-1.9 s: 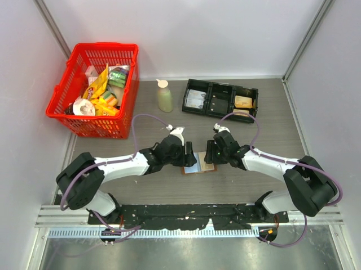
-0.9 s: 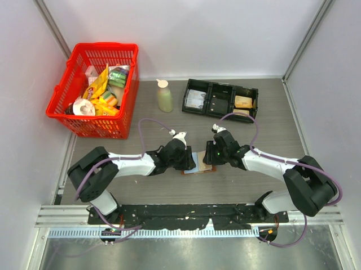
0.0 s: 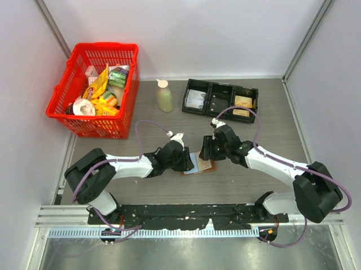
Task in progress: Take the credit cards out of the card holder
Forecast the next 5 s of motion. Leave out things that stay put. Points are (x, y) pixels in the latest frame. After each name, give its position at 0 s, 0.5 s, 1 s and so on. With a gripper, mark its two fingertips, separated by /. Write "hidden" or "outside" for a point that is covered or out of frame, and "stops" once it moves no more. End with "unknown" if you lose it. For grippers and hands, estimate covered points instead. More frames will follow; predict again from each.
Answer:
gold credit card: (204, 161) (205, 161) (205, 161) (205, 161) (204, 161) hidden (191, 163) (192, 162) (193, 162) stops
robot's left gripper: (188, 166)/(194, 166) (188, 166)/(193, 166) (188, 166)/(193, 166) (188, 166)/(193, 166) (188, 166)/(192, 166) (177, 163)/(184, 163) (182, 163)/(187, 163) (185, 163)/(187, 163) stops
robot's right gripper: (201, 156)/(210, 156) (203, 155)/(211, 155) (203, 158)/(211, 157) (201, 159)/(209, 158) (198, 156)/(203, 156) (186, 164)/(191, 163) (192, 156)/(197, 156) (196, 161)/(200, 162) (196, 163)/(198, 163) (197, 161)/(197, 161) (203, 161)/(203, 161)

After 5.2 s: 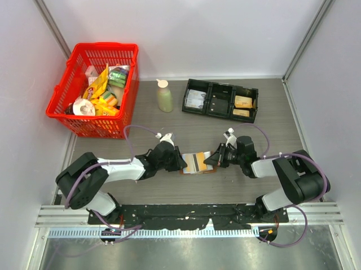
gold credit card: (197, 162) (199, 163) (199, 163) (201, 161) (208, 152) (204, 153) (199, 156) hidden hidden (186, 148) (183, 135)
robot's left gripper: (184, 165)/(186, 164) (195, 156)/(198, 156) (192, 162)/(194, 162) (192, 162)/(194, 162) (184, 161)/(194, 160) (175, 149)/(191, 143) (174, 151)/(187, 142) (180, 151)/(188, 142) (187, 150)/(187, 150) (180, 145)/(180, 145) (176, 132)/(176, 132)
robot's right gripper: (205, 162)/(205, 162) (204, 163)/(205, 163) (203, 163)/(204, 163) (203, 162)/(203, 162) (212, 151)/(212, 151) (204, 157)/(204, 157) (198, 154)/(198, 154) (193, 155)/(193, 155) (192, 156)/(192, 156) (185, 157)/(196, 149) (192, 147)/(201, 147)

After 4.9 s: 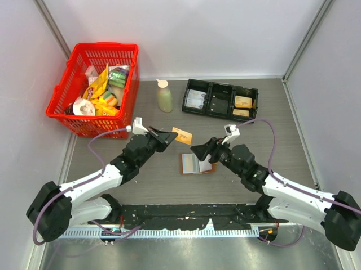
gold credit card: (182, 136) (186, 131) (188, 132) (206, 122) (234, 105) (243, 103) stops
robot's left gripper: (176, 133)/(176, 133) (179, 128)/(179, 128) (182, 129)/(183, 129) (169, 125)/(179, 121) (148, 114)/(167, 119) (134, 119)/(155, 124) (133, 119)/(154, 124) (135, 120)/(155, 125) (137, 121)/(158, 126) stops
robot's right gripper: (192, 147)/(202, 146) (193, 140)/(197, 142) (190, 133)/(190, 134) (204, 126)/(204, 126) (236, 105)/(236, 105) (247, 104)/(247, 104) (241, 107)/(241, 107) (248, 103)/(258, 107) (215, 124)/(227, 123) (186, 163)/(196, 157) (186, 170)/(196, 164)

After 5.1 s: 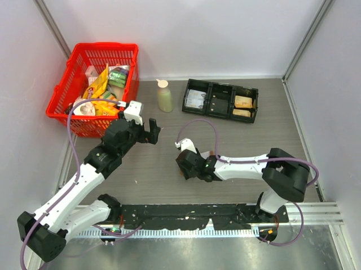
robot's left gripper: (140, 122)/(160, 127) (142, 123)/(162, 129) (160, 136)/(177, 139) (179, 153)/(194, 155) (175, 156)/(188, 156) (173, 160)/(185, 160) (178, 161)/(186, 160) (189, 158)/(193, 158) (185, 168)/(188, 167) (178, 167)/(184, 165) (166, 160)/(174, 158)
robot's right gripper: (186, 171)/(196, 165) (189, 167)/(193, 165) (200, 163)/(202, 163) (214, 162)/(221, 162) (201, 157)/(210, 155) (193, 164)/(202, 161) (195, 164)/(201, 163) (197, 163)/(201, 164) (195, 166)/(197, 166) (189, 162)/(198, 159) (183, 172)/(196, 165)

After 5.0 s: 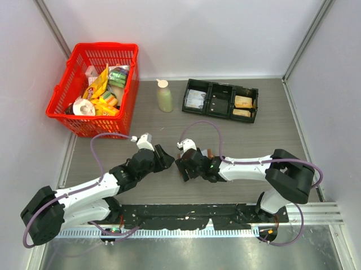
brown card holder: (195, 162) (197, 159) (199, 158) (199, 158) (199, 158) (197, 158) (192, 159) (187, 161) (185, 165) stops
robot's left gripper: (166, 160)/(173, 158) (166, 164)/(174, 162) (171, 163)/(179, 161) (176, 159)/(185, 157) (179, 159)/(187, 157) (186, 157)/(190, 155) (189, 156)/(189, 156) (176, 159)/(176, 159) (177, 163)/(177, 163) (181, 163)/(181, 163) (182, 163)/(182, 163)
robot's right gripper: (183, 172)/(196, 165) (187, 169)/(196, 165) (197, 165)/(201, 164) (197, 158)/(203, 158) (202, 159)/(205, 160) (202, 159)/(204, 160) (199, 163)/(203, 163) (193, 164)/(198, 164) (187, 164)/(190, 164) stops

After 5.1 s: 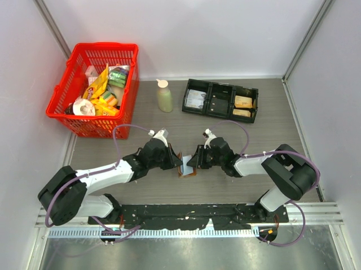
robot's left gripper: (182, 163)/(182, 163) (182, 163)/(182, 163) (178, 165)/(178, 165) (163, 171)/(172, 168) (167, 159)/(174, 158) (170, 173)/(174, 172) (173, 172)/(176, 171) stops
robot's right gripper: (188, 164)/(190, 164) (188, 164)/(190, 164) (192, 165)/(196, 165) (198, 160)/(203, 160) (193, 163)/(198, 162) (190, 165)/(194, 164) stops

